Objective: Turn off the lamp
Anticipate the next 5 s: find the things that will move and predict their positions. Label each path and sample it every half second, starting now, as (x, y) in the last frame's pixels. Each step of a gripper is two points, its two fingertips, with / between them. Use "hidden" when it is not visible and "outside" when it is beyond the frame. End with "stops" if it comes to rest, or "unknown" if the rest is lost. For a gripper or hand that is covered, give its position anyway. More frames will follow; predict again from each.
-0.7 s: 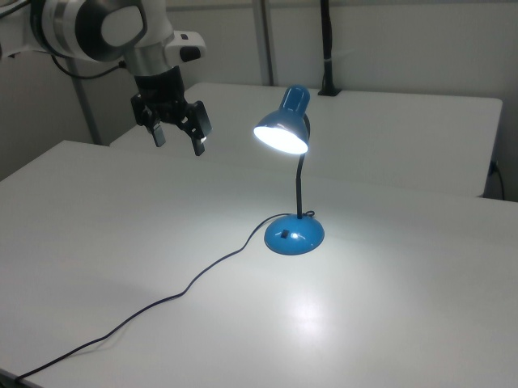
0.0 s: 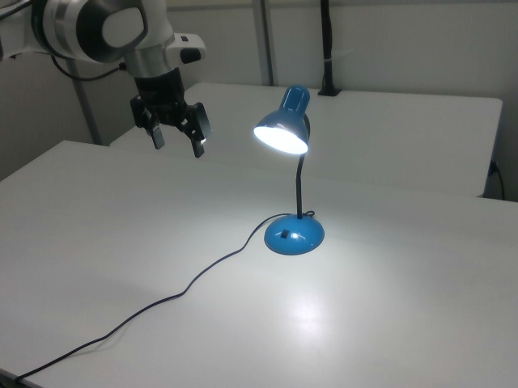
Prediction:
gripper: (199, 155)/(163, 147) (199, 155)/(163, 147) (199, 155)/(163, 147) (199, 154)/(162, 148) (203, 166)/(160, 167) (230, 206)/(214, 206) (248, 224)/(247, 224) (274, 234)/(274, 234) (280, 236)/(280, 236) (290, 231)/(289, 231) (291, 231)/(291, 231)

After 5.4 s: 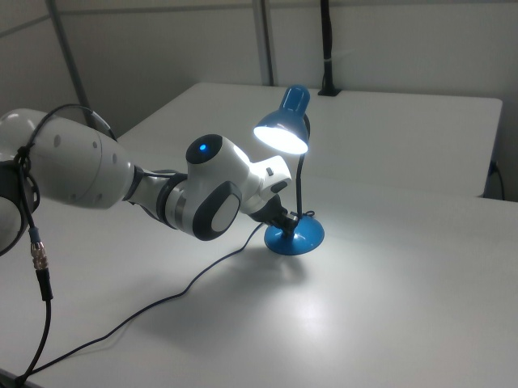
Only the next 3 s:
gripper: (292, 232)/(292, 231) (290, 231)/(289, 231) (287, 235)/(287, 235) (285, 235)/(284, 235) (282, 237)/(282, 237) (271, 245)/(271, 245) (235, 235)/(225, 232)

